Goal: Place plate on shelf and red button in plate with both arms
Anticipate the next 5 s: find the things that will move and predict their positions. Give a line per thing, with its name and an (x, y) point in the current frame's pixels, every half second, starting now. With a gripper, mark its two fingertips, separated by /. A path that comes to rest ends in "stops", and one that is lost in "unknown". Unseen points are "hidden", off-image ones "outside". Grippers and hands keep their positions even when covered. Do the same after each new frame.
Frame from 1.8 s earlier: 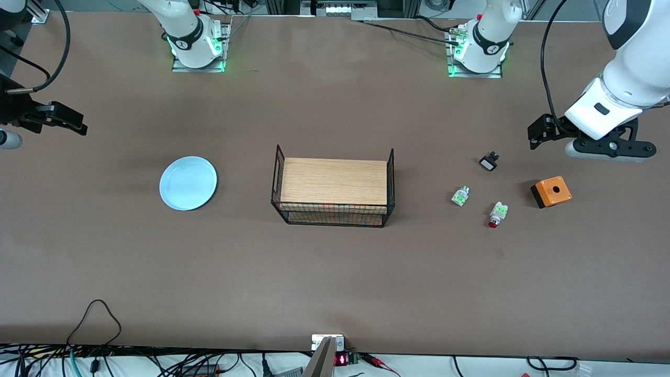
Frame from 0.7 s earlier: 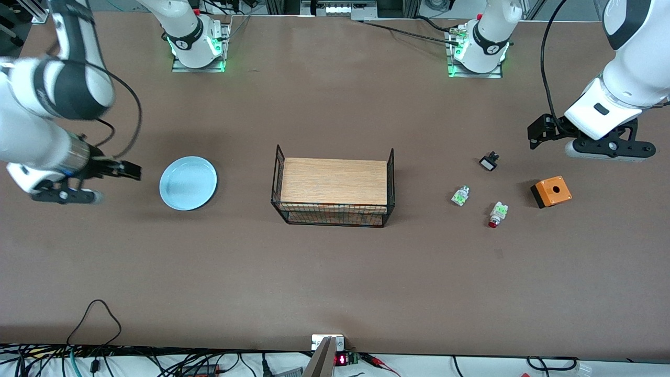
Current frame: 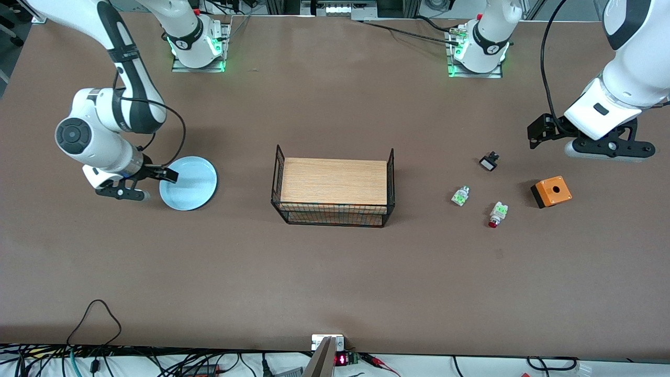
light blue plate: (188, 183) (188, 183) (188, 183) (180, 180) (171, 177) (175, 169) (212, 158) (276, 153) (308, 161) (327, 170) (333, 176)
robot's right gripper: (144, 176)/(172, 180) (139, 171)/(165, 176) (147, 173)/(170, 177) (159, 174)/(162, 175) (147, 169)/(148, 169) (133, 156)/(134, 156) (177, 136)/(178, 137) (254, 126)/(254, 126) (288, 133)/(289, 134) (307, 144)/(307, 145) (311, 152)/(313, 154)

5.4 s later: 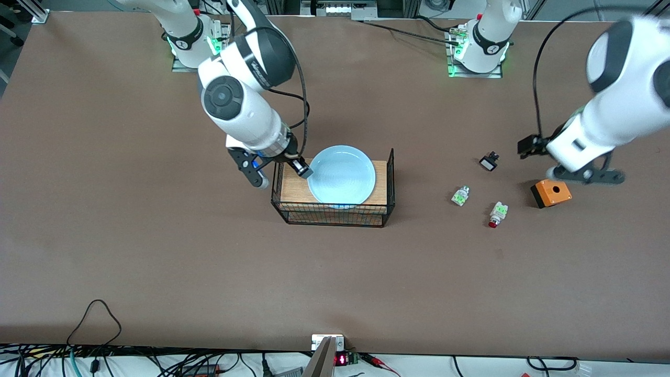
robot's left gripper: (523, 155)/(562, 158) (503, 187)/(536, 197) (492, 211)/(519, 226) (484, 210)/(507, 223) (491, 209)/(501, 216) (491, 210)/(503, 218) (457, 187)/(471, 194) (377, 164)/(392, 167) (336, 171)/(351, 172) (333, 171)/(347, 172) (331, 172)/(360, 175)
robot's right gripper: (294, 155)/(307, 171) (230, 138)/(261, 154) (119, 163)/(158, 169) (40, 168)/(82, 170) (42, 162)/(83, 162) (48, 145)/(88, 146) (47, 139)/(88, 140) stops

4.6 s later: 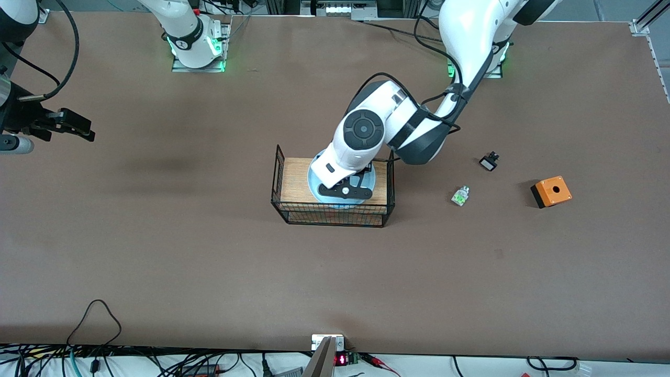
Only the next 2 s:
robot's left gripper: (332, 170)/(346, 171) (335, 173)/(367, 176) (421, 161)/(459, 167) (508, 163)/(549, 168) (546, 147)/(587, 152)

